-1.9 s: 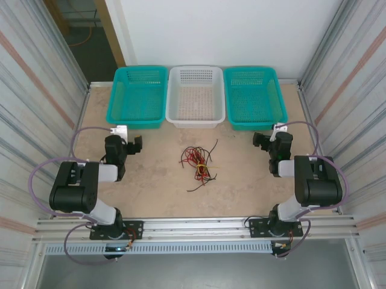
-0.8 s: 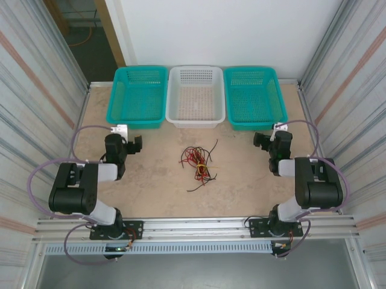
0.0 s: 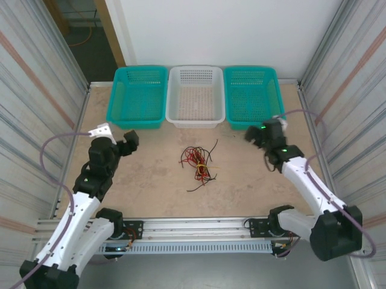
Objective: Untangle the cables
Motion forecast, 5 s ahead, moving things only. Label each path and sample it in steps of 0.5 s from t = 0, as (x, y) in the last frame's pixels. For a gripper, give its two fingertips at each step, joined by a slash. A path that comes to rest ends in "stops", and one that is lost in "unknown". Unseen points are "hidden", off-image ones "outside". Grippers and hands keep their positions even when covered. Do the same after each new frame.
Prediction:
red and black cable bundle: (198, 163) (198, 163) (197, 164) (196, 163) (186, 153) (182, 151) (181, 148) (181, 140) (185, 127) stops
yellow cable: (202, 168) hidden hidden hidden (188, 153) (184, 154) (182, 152) (181, 142) (185, 131) stops
yellow cable: (200, 166) hidden hidden hidden hidden hidden hidden hidden (186, 132) stops
robot's left gripper: (112, 138)/(132, 132) (139, 151)/(157, 148) (150, 153)/(166, 147) (162, 157)/(179, 150) (172, 155)/(186, 142) (172, 151)/(179, 140) (178, 147)/(180, 144) (172, 133)/(173, 131) (181, 121)/(181, 120) stops
robot's right gripper: (252, 132)/(272, 141) (195, 166)/(214, 163) (196, 170)/(205, 166) (199, 166)/(202, 165) (189, 157)/(191, 156) (184, 158)/(186, 157) (183, 158)/(184, 157) (190, 122)/(214, 117) (206, 111)/(216, 110) (197, 121)/(200, 120) (197, 121)/(198, 121)

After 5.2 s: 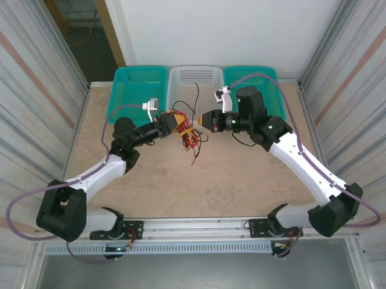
red and black cable bundle: (187, 127) (184, 119) (181, 110) (177, 103) (168, 98) (168, 110) (169, 120) (165, 112) (160, 105) (162, 111) (171, 124)
yellow cable: (187, 131) (185, 123) (184, 115) (181, 108) (173, 104) (173, 113) (174, 121) (170, 117) (165, 114) (166, 115) (178, 118)
yellow cable: (188, 132) (183, 122) (179, 111) (174, 102) (165, 99) (165, 110) (166, 119) (162, 112) (157, 106) (160, 112) (169, 124)
robot's left gripper: (184, 120)/(184, 119) (192, 116)/(191, 116) (186, 102)/(185, 102) (173, 95)/(174, 95) (162, 92)/(164, 92) (166, 106)/(167, 106) (165, 115)/(166, 115) (158, 109)/(159, 108) (152, 101)/(152, 100) (152, 104)/(152, 104) (169, 120)/(170, 120)
robot's right gripper: (199, 119)/(200, 119) (202, 106)/(202, 106) (194, 113)/(194, 113) (182, 124)/(182, 124) (187, 127)/(187, 127) (194, 111)/(194, 111) (198, 109)/(198, 109) (197, 128)/(197, 128) (180, 134)/(180, 135) (167, 121)/(167, 121) (198, 80)/(198, 80)

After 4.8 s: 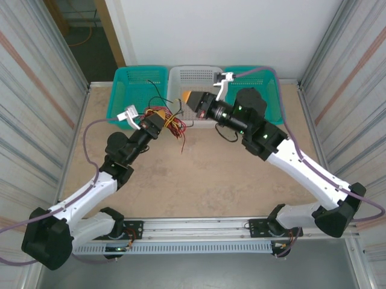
red and black cable bundle: (167, 118) (177, 132) (178, 131) (173, 119) (168, 107) (165, 99) (164, 109) (169, 123) (169, 133) (164, 139) (159, 144)
yellow cable: (171, 117) (189, 120) (194, 122) (184, 119) (174, 115) (166, 112) (172, 110) (200, 106) (220, 112) (235, 113) (250, 115)
yellow cable: (165, 119) (175, 133) (178, 132) (172, 120) (167, 108) (162, 100) (160, 107) (167, 123) (167, 133) (162, 139) (157, 144)
robot's left gripper: (162, 112)/(163, 112) (176, 127)/(176, 128) (180, 126)/(181, 127) (175, 116)/(175, 116) (167, 94)/(167, 94) (157, 89)/(159, 89) (161, 103)/(162, 103) (167, 118)/(167, 118) (161, 126)/(162, 126) (154, 130)/(155, 130) (147, 135)/(148, 135)
robot's right gripper: (185, 93)/(185, 93) (214, 75)/(214, 76) (225, 89)/(226, 90) (218, 113)/(218, 113) (192, 126)/(192, 126) (182, 138)/(182, 138) (208, 102)/(208, 102) (253, 73)/(254, 73) (277, 81)/(278, 82) (312, 90)/(312, 90) (337, 92)/(337, 92)

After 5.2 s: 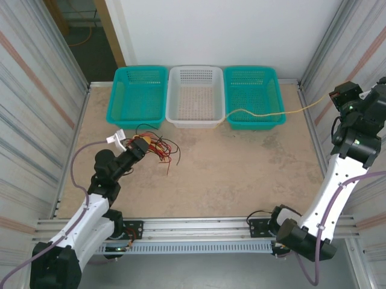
red and black cable bundle: (157, 146) (174, 156) (184, 162) (183, 159) stops
yellow cable: (256, 116) (248, 117) (238, 121) (225, 130) (213, 140) (210, 138) (209, 138) (210, 137) (211, 135) (216, 131) (220, 127)
yellow cable: (154, 146) (173, 156) (185, 161) (185, 159) stops
robot's left gripper: (149, 139)/(150, 139) (173, 153)/(175, 153) (173, 153)/(187, 148) (137, 146)/(153, 143) (173, 120)/(183, 128) (187, 135)/(191, 143) (190, 138)/(192, 144) (194, 145)/(195, 147) (194, 144)/(194, 144) (193, 143)/(197, 148) (206, 144)/(210, 150)
robot's right gripper: (344, 85)/(344, 86) (329, 75)/(330, 75) (315, 76)/(315, 76) (291, 72)/(291, 73) (259, 71)/(259, 72) (251, 69)/(251, 69) (249, 69)/(250, 69) (250, 68)/(250, 68) stops

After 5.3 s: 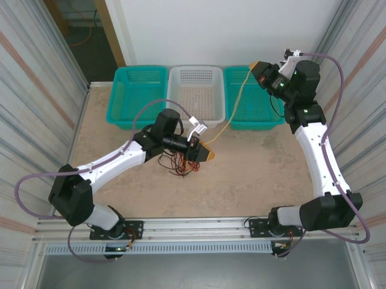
yellow cable: (223, 125) (178, 85) (143, 84) (130, 89) (128, 89) (126, 94) stops
robot's left gripper: (212, 153)/(213, 157) (201, 141)/(201, 141) (132, 85)/(133, 85) (133, 83)/(136, 82) (135, 96)/(151, 93) (139, 110)/(149, 107) (164, 157)/(169, 155) (172, 154)/(179, 151) (179, 148)/(183, 147) (178, 149)/(184, 149) (177, 159)/(181, 158)
robot's right gripper: (252, 65)/(252, 65) (252, 64)/(260, 74) (256, 91)/(263, 100) (245, 109)/(253, 117) (235, 115)/(244, 121) (203, 144)/(215, 146) (190, 151)/(199, 151) (197, 160)/(198, 160) (200, 156)/(208, 156) (190, 138)/(198, 138) (188, 144)/(193, 144)

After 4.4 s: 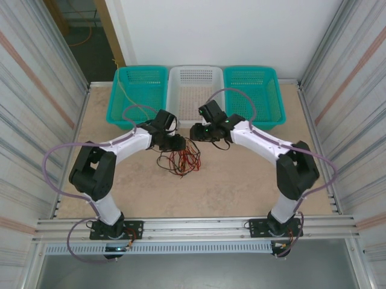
red and black cable bundle: (182, 158) (181, 158) (181, 159) (181, 160) (183, 164) (185, 164) (187, 164) (188, 167) (188, 165) (180, 163) (180, 164)
yellow cable: (185, 157) (184, 157) (183, 158) (183, 159) (183, 163) (184, 163) (184, 162) (185, 162) (185, 148) (185, 144) (184, 140)
robot's left gripper: (179, 148)/(184, 147) (177, 159)/(181, 158) (178, 159)/(181, 158) (178, 161)/(179, 161) (173, 163)/(181, 162) (174, 137)/(182, 138) (183, 141)/(190, 142) (187, 144)/(188, 144) (185, 137)/(186, 137) (177, 131)/(177, 131) (178, 126)/(178, 126)
robot's right gripper: (193, 136)/(201, 136) (188, 143)/(194, 142) (185, 143)/(187, 143) (188, 149)/(188, 149) (194, 152)/(194, 152) (190, 145)/(191, 145) (192, 140)/(192, 139) (191, 139)/(191, 139) (196, 149)/(206, 146) (217, 163)/(224, 162) (180, 158)/(193, 151)

